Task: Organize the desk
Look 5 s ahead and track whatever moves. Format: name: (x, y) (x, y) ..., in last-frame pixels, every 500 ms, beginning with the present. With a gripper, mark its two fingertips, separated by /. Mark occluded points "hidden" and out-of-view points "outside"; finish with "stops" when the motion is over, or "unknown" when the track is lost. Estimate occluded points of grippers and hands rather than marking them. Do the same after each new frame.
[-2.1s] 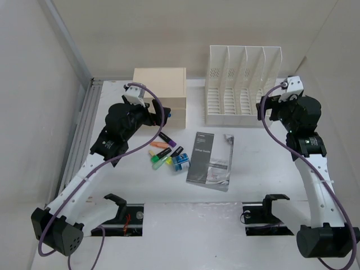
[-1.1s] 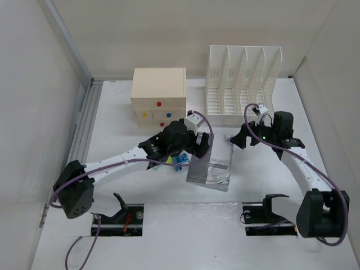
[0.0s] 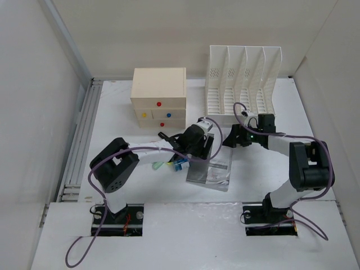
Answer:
grey setup guide booklet: (210, 161) (211, 161) (211, 161) (220, 154) (240, 115) (242, 82) (239, 80) (240, 73) (233, 75) (232, 79) (231, 84)
robot's left gripper: (197, 146)/(208, 152) (194, 147)/(204, 152) (198, 147)/(204, 149) (197, 141)/(212, 148) (187, 110)/(206, 119) (165, 118)/(184, 126) (161, 118)/(181, 126) stops
robot's right gripper: (222, 143)/(233, 142) (221, 145)/(229, 143) (224, 146)/(225, 145) (230, 136)/(232, 135) (246, 103)/(248, 102) (253, 70)/(256, 69) (249, 68)/(253, 68) (248, 59)/(252, 59) (239, 63)/(243, 63) (232, 66)/(235, 66) (230, 76)/(233, 76)

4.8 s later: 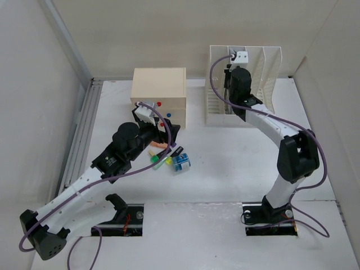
robot's left gripper: (159, 118)/(179, 125) (159, 118)/(179, 125) (158, 117)/(178, 125) (137, 110)/(159, 109) (141, 110)/(155, 109) (150, 110)/(164, 109) (153, 107)/(164, 106) (152, 106)/(161, 105) (159, 105)/(164, 105) (159, 106)/(162, 106) (158, 115)/(161, 115)
robot's right gripper: (230, 72)/(233, 72) (229, 78)/(235, 78) (226, 80)/(246, 77) (231, 95)/(234, 92) (229, 120)/(240, 110) (231, 119)/(238, 111) stops

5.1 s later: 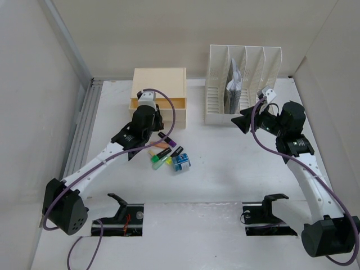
robot's left gripper: (157, 118)/(161, 117) (157, 125)/(163, 125) (145, 129)/(166, 130) (125, 130)/(148, 129) (121, 131)/(143, 129) stops
robot's right gripper: (231, 118)/(239, 111) (230, 119)/(237, 112) (217, 130)/(227, 114) (194, 136)/(206, 119) (181, 150)/(196, 140) (176, 166)/(191, 157) (173, 165)/(188, 156) (173, 165)/(188, 155) (175, 158)/(187, 149) (176, 166)/(184, 152) (179, 169)/(181, 153)

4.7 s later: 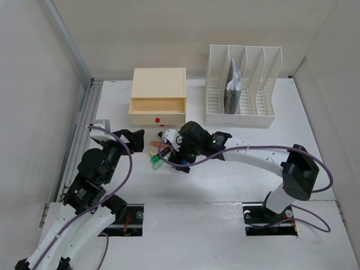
small blue jar: (180, 162) (180, 162) (181, 162) (182, 163) (182, 163) (179, 154) (176, 134) (172, 112) (170, 105) stops
robot's right gripper: (176, 168)/(181, 152) (179, 170)/(181, 154) (177, 170)/(178, 156) (178, 170)/(179, 157) (180, 171)/(181, 158) (181, 169)/(179, 156) (176, 144)/(173, 127) (169, 117)/(172, 101) (167, 103)/(172, 87) (166, 107)/(169, 91) (167, 110)/(170, 94)

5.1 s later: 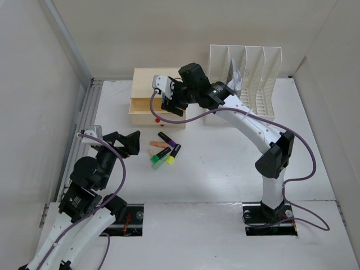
wide wooden drawer with red knob: (157, 110) (157, 111) (157, 111) (157, 111) (158, 108) (159, 101) stops
robot's left gripper: (117, 132)/(139, 131) (117, 132)/(139, 131) (117, 132)/(139, 131) (117, 132)/(138, 131) (117, 132)/(138, 131) (117, 132)/(138, 131) (117, 132)/(138, 131) (148, 147)/(157, 144) (144, 137)/(150, 132) (135, 119)/(140, 113) (141, 118)/(144, 114)
robot's right gripper: (167, 110)/(170, 94) (166, 110)/(170, 91) (163, 113)/(163, 113) (167, 125)/(167, 125) (164, 118)/(164, 118) (167, 105)/(167, 105) (163, 112)/(164, 111) (197, 97)/(199, 94) (204, 109)/(206, 107) (207, 114)/(207, 111) (207, 114)/(208, 111)

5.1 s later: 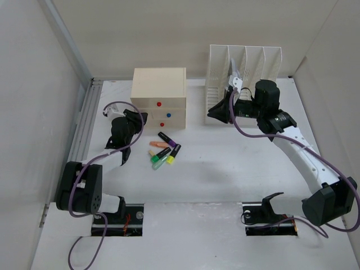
robot's left gripper: (142, 117)/(145, 113) (143, 116)/(145, 115) (143, 125)/(144, 124) (139, 126)/(145, 120) (143, 118)/(146, 114) (143, 116)/(145, 115) (142, 119)/(144, 117) (141, 129)/(142, 127) (139, 137)/(146, 129) (122, 121)/(126, 119) (106, 137)/(115, 136)
robot's right gripper: (207, 114)/(208, 111) (207, 114)/(208, 112) (207, 116)/(207, 113) (206, 116)/(207, 114) (206, 116)/(207, 114) (206, 116)/(207, 114) (206, 116)/(207, 114) (206, 117)/(207, 114) (206, 119)/(207, 113) (181, 140)/(181, 137) (155, 148)/(155, 148)

